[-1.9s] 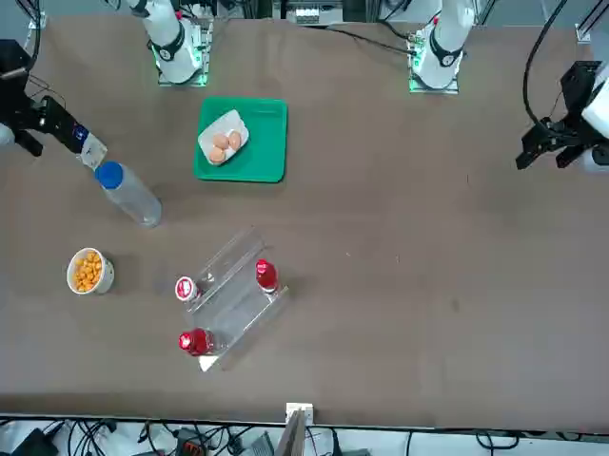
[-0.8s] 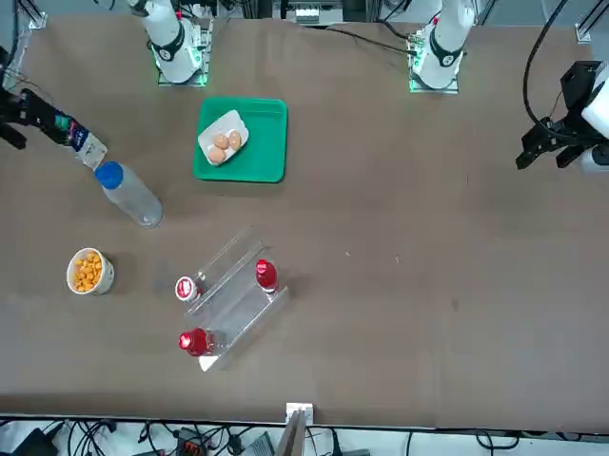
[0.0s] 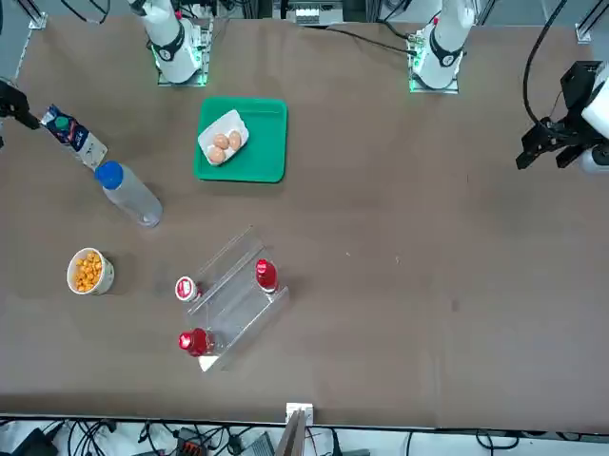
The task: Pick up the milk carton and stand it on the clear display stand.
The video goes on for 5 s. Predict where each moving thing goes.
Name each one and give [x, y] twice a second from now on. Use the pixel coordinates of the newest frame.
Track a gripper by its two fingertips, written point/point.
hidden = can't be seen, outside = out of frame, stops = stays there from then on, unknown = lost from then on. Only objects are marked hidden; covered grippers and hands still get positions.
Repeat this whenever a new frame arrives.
left gripper: [37, 126]/[2, 146] [46, 119]/[18, 144] [52, 114]/[29, 141] [59, 109]/[39, 137] [65, 106]/[48, 136] [69, 107]/[53, 137] [72, 109]/[56, 138] [73, 111]/[58, 140] [74, 113]/[60, 141] [74, 117]/[62, 137] [61, 116]/[51, 134]

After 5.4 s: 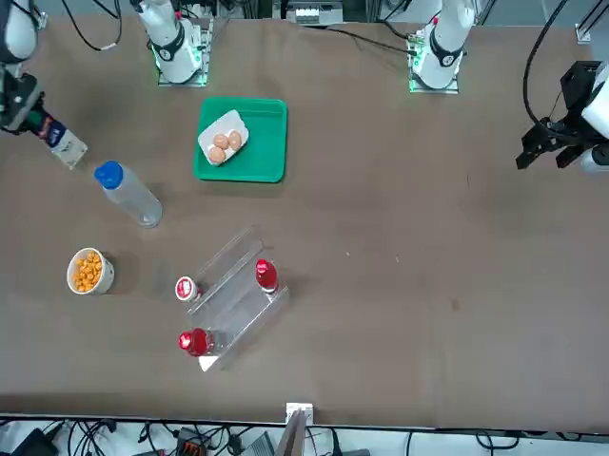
blue and white milk carton: [54, 135] [26, 142] [11, 153] [13, 169] [35, 185] [64, 205] [101, 225] [141, 244] [171, 258] [189, 266] [203, 269]
left gripper: [50, 115]/[39, 133] [29, 114]/[17, 133] outside [17, 149]/[0, 169] [39, 159]/[16, 181] [66, 180]/[44, 201] [104, 201]/[83, 221] [144, 221]/[126, 242] [174, 236]/[157, 257] [192, 244]/[177, 265] [205, 247]/[190, 268]

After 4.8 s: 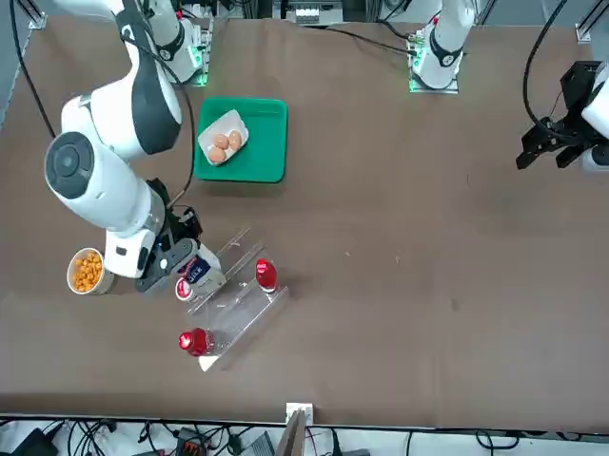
blue and white milk carton: [198, 268] [207, 271] [217, 275] [219, 278] [215, 279] stops
left gripper: [200, 246]/[186, 267] [209, 248]/[195, 270] [218, 252]/[205, 274] [221, 256]/[207, 277] [222, 256]/[204, 281] [224, 255]/[200, 284] [224, 257]/[198, 286] [221, 264]/[195, 291] [211, 276]/[181, 298] [186, 281]/[149, 299] [134, 239]/[88, 243]

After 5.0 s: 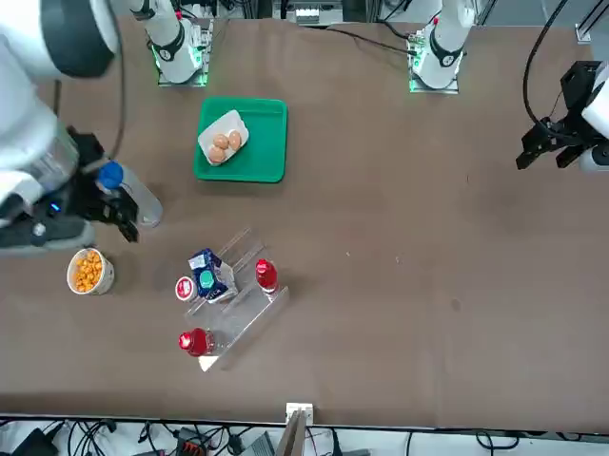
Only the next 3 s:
left gripper: [134, 239]/[88, 243] [106, 200]/[63, 202] [89, 164]/[47, 164] [75, 144]/[36, 142] [68, 142]/[28, 141] [74, 143]/[33, 147] [86, 149]/[46, 156]

